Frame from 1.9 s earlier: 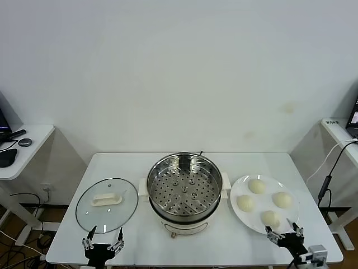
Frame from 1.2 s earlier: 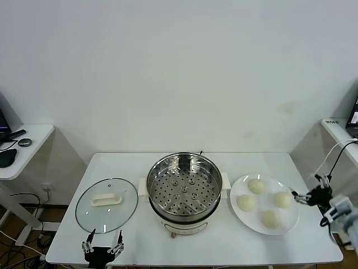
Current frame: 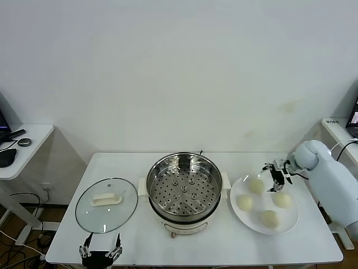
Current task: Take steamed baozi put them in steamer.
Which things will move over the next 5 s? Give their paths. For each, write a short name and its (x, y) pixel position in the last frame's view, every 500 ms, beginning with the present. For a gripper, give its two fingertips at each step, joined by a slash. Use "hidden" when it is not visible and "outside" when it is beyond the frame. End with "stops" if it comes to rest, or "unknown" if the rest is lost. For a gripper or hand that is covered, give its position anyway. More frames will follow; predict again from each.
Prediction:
white baozi: (257, 186) (257, 186) (257, 186) (257, 184) (252, 173) (238, 160) (196, 150) (183, 161) (181, 166) (180, 170) (180, 170)
robot's left gripper: (93, 232)/(119, 233) (96, 235)/(121, 236) (96, 236)/(121, 237) (97, 236)/(122, 237) (97, 235)/(123, 236) (93, 229)/(119, 229) (89, 230)/(116, 230) (88, 230)/(115, 229) (88, 229)/(115, 228) (88, 228)/(114, 227) (89, 226)/(115, 225)
robot's right gripper: (259, 174)/(265, 192) (255, 177)/(261, 194) (254, 178)/(260, 195) (254, 178)/(259, 190) (256, 175)/(259, 183) (222, 146)/(228, 154) (184, 151)/(194, 156) (176, 163)/(187, 165) (174, 168)/(186, 170) (173, 158)/(192, 164) (208, 126)/(223, 142)

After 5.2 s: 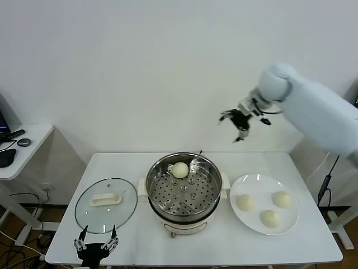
white baozi: (246, 203) (246, 203) (246, 203) (246, 203) (246, 203) (245, 201) (246, 181) (218, 161) (185, 173) (167, 184) (163, 189)
robot's left gripper: (87, 226)/(114, 225) (85, 228)/(112, 228) (81, 227)/(107, 226) (81, 228)/(108, 227) (82, 228)/(109, 227) (84, 227)/(110, 226) (87, 222)/(113, 222) (87, 217)/(113, 217) (91, 215)/(117, 215) (93, 215)/(119, 214) (94, 215)/(120, 214)
robot's right gripper: (232, 131)/(242, 150) (251, 171)/(257, 189) (247, 187)/(251, 206) (243, 192)/(247, 210) (243, 194)/(247, 212) (244, 194)/(247, 207) (240, 171)/(243, 184) (208, 157)/(211, 171) (179, 172)/(182, 185) (164, 182)/(166, 195) (160, 180)/(164, 199)

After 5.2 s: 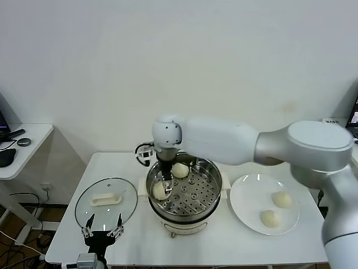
white baozi: (271, 219) (271, 219) (271, 219) (271, 219) (271, 219) (271, 219) (267, 208) (262, 195) (231, 169) (198, 169) (183, 193)
robot's left gripper: (94, 214)/(120, 214) (92, 213)/(118, 212) (91, 223)/(117, 222) (90, 227)/(115, 227) (90, 228)/(115, 228) (90, 229)/(115, 229) (92, 228)/(117, 227) (92, 223)/(117, 222) (86, 221)/(112, 220) (86, 216)/(113, 215) (86, 212)/(113, 210)
robot's right gripper: (166, 172)/(171, 192) (222, 146)/(230, 166) (259, 181)/(270, 200) (265, 202)/(277, 221) (264, 208)/(276, 227) (265, 210)/(276, 229) (268, 213)/(275, 225) (263, 197)/(269, 208) (219, 152)/(226, 163) (185, 172)/(198, 177) (175, 197)/(189, 197)

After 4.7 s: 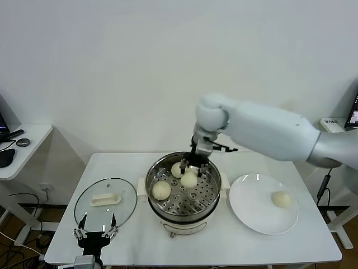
white baozi: (189, 179) (181, 198) (179, 205) stops
white baozi: (282, 200) (282, 200) (282, 200) (282, 200) (282, 200) (282, 200) (282, 200) (282, 200) (282, 200) (282, 198) (276, 190)
robot's left gripper: (86, 215)/(113, 213) (86, 211)/(113, 210) (86, 208)/(114, 207) (87, 207)/(114, 206) (88, 207)/(115, 206) (93, 212)/(119, 212) (92, 218)/(118, 217) (94, 219)/(119, 218) (96, 219)/(120, 218) stops
robot's right gripper: (180, 183)/(194, 185) (172, 204)/(186, 203) (170, 209)/(188, 207) (170, 201)/(195, 201) (198, 164)/(217, 180) (253, 163)/(260, 182) (274, 178)/(279, 196) (279, 188)/(285, 206) (278, 192)/(284, 210) (279, 191)/(284, 208) (278, 191)/(280, 199)

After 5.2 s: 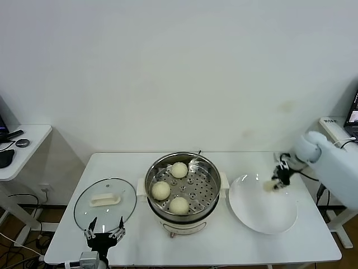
white baozi: (272, 185) (226, 160) (202, 171) (200, 179) (202, 185) stops
robot's left gripper: (97, 217)/(121, 216) (92, 213)/(118, 212) (94, 209)/(119, 208) (95, 207)/(120, 207) (95, 207)/(120, 206) (90, 208)/(116, 207) (85, 201)/(112, 199) (68, 191)/(96, 194) (90, 188)/(99, 201) (98, 193)/(101, 206) (98, 189)/(101, 202)
robot's right gripper: (268, 180)/(270, 187) (222, 154)/(223, 161) (198, 170)/(200, 177) (201, 175)/(203, 185) (202, 168)/(205, 187) (200, 141)/(198, 161) (225, 113)/(210, 126) (272, 151)/(254, 150) (292, 178)/(273, 173) (297, 188)/(277, 182) (300, 193)/(280, 187)

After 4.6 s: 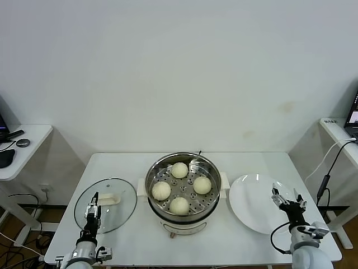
glass lid with white handle: (106, 206) (106, 206) (106, 206) (106, 206) (101, 206) (101, 201) (102, 193) (113, 186) (158, 179) (180, 179) (184, 182)
robot's left gripper: (98, 193)/(101, 206) (98, 187)/(101, 200) (99, 181)/(101, 194) (99, 179)/(101, 190) (96, 186)/(97, 189) (83, 184)/(84, 186) (73, 177)/(75, 179) (99, 163)/(100, 165) (150, 154)/(151, 156) (176, 153)/(177, 155) (178, 158)/(178, 160)
robot's right gripper: (297, 189)/(277, 183) (300, 194)/(280, 187) (301, 197)/(281, 190) (297, 199)/(277, 192) (295, 199)/(275, 193) (290, 199)/(271, 193) (289, 201)/(269, 195) (286, 204)/(266, 198) (285, 205)/(265, 199) (284, 205)/(264, 199) (282, 204)/(262, 198)

